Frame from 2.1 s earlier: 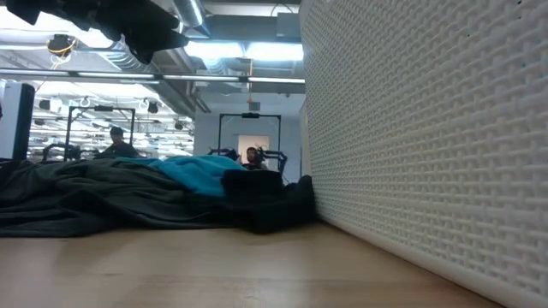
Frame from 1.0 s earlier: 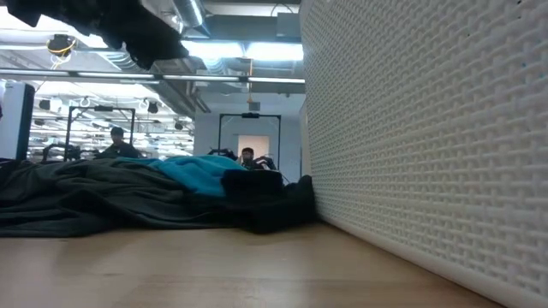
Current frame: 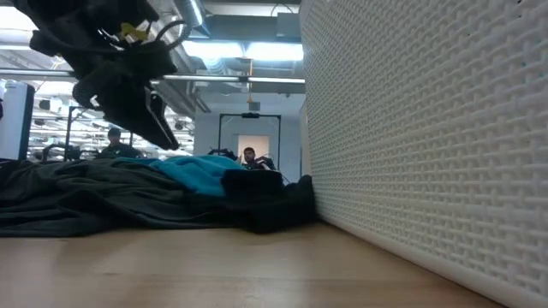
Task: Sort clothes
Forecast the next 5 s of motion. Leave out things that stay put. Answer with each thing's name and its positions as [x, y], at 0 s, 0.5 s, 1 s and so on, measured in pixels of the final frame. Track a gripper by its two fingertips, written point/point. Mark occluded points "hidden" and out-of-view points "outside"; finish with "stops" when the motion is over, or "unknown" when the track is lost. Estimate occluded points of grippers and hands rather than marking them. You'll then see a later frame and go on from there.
teal cloth: [188, 175] [190, 175] [192, 174] [199, 135] [209, 102] [209, 96] [206, 95] [211, 92] [247, 43] hidden hidden
robot's left gripper: [176, 147]/[170, 147] [181, 171]/[174, 174] [182, 176]/[182, 176] [208, 102]/[208, 102] [216, 41]/[216, 40] [215, 34]/[215, 33] [215, 32]/[215, 31] [216, 32]/[215, 30] [201, 45]/[197, 35] [181, 80]/[177, 72] [181, 93]/[178, 84]
robot's right gripper: outside/[331, 7] outside/[331, 7] outside/[330, 6] outside outside [214, 31]/[227, 41] [211, 48]/[215, 51] [214, 41]/[216, 41] outside outside outside

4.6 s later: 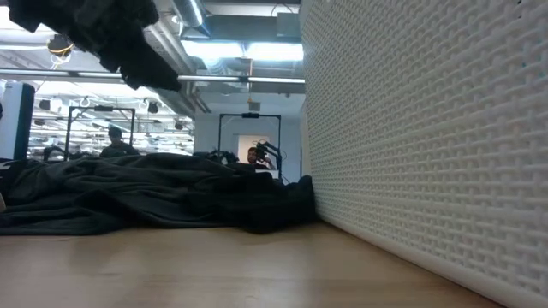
dark green Puma underwear: [107, 177] [107, 177] [107, 177] [107, 177] [107, 177] [111, 170] [118, 159] [125, 148] [176, 106] [184, 87] [184, 79]
robot's left gripper: [180, 86]/[176, 78] [182, 92]/[179, 83] [182, 91]/[180, 81] [182, 92]/[180, 82] [173, 103]/[167, 92] [128, 159]/[123, 156] [124, 172]/[119, 170] [148, 123]/[148, 123] [197, 22]/[197, 21] [205, 0]/outside outside
robot's right gripper: outside outside [415, 16]/[414, 20] outside outside outside outside/[309, 2] outside outside outside/[218, 16] [197, 7]/[205, 23]

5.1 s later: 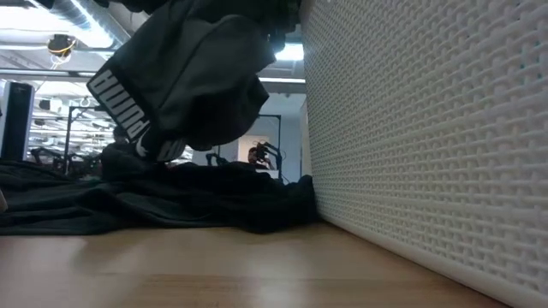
robot's left gripper: outside outside [165, 39]/[153, 26] [163, 65]/[153, 54] [167, 63]/[157, 51] [168, 60]/[159, 47] [169, 65]/[160, 53] [219, 88]/[214, 80] [265, 171]/[269, 170] [300, 208]/[304, 211] [291, 231]/[291, 231]
robot's right gripper: [198, 10]/[204, 20] [207, 3]/[209, 5] outside outside outside [434, 18]/[433, 21] [419, 106]/[418, 116] [408, 96]/[406, 111] [396, 95]/[397, 107] [391, 94]/[394, 106] [389, 93]/[392, 105]

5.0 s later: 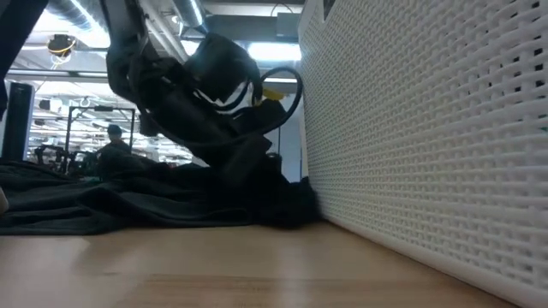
small black garment: [265, 199] [224, 187] [216, 138] [216, 114] [216, 69] [211, 48] [207, 38] hidden hidden hidden hidden
robot's left gripper: [291, 231]/[291, 231] [244, 177]/[244, 177] [230, 98]/[230, 98] [227, 65]/[227, 65] [225, 25]/[225, 25] outside outside outside [159, 33]/[149, 19] [161, 40]/[152, 26] [160, 41]/[152, 26]
robot's right gripper: [389, 93]/[392, 105] [391, 78]/[391, 94] outside/[393, 2] outside outside [210, 10]/[219, 24] [217, 20]/[219, 22] outside outside outside [472, 22]/[472, 23]

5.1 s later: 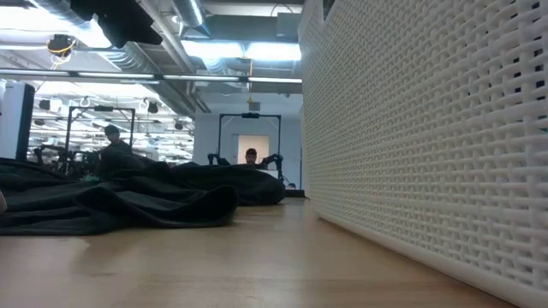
gray socks with tag: [1, 201] [1, 201] [1, 201] [1, 201] [2, 200] [9, 182] [34, 107] [146, 23] [193, 21] [203, 24] [207, 25]
robot's left gripper: [160, 41]/[152, 26] [161, 41]/[152, 25] [158, 44]/[148, 26] [44, 87]/[3, 53] outside outside [2, 69]/outside outside outside outside outside
robot's right gripper: [475, 35]/[475, 35] outside outside outside outside [353, 6]/[364, 10] outside outside outside outside/[218, 1] outside

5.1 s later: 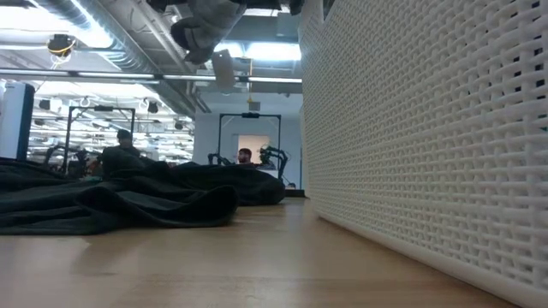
gray socks with tag: [208, 26] [289, 19] hidden hidden hidden hidden hidden hidden hidden hidden hidden
large dark gray garment: [128, 198] [128, 198] [128, 198] [128, 198] [128, 198] [128, 198] [126, 202] [133, 202] [144, 196] [161, 169] [178, 142]
robot's left gripper: outside [169, 44]/[161, 34] [154, 75]/[148, 67] [147, 93]/[141, 87] [165, 110]/[164, 108] [183, 159]/[182, 159] [161, 203]/[154, 197] [177, 216]/[170, 220] [180, 210]/[180, 211] [190, 120]/[190, 120] [198, 63]/[197, 62]
robot's right gripper: outside outside [343, 37]/[347, 36] [332, 52]/[347, 53] [320, 42]/[335, 52] [319, 47]/[334, 56] [318, 56]/[332, 64] [318, 61]/[332, 68] [317, 60]/[332, 68] outside/[291, 2] outside/[235, 16]

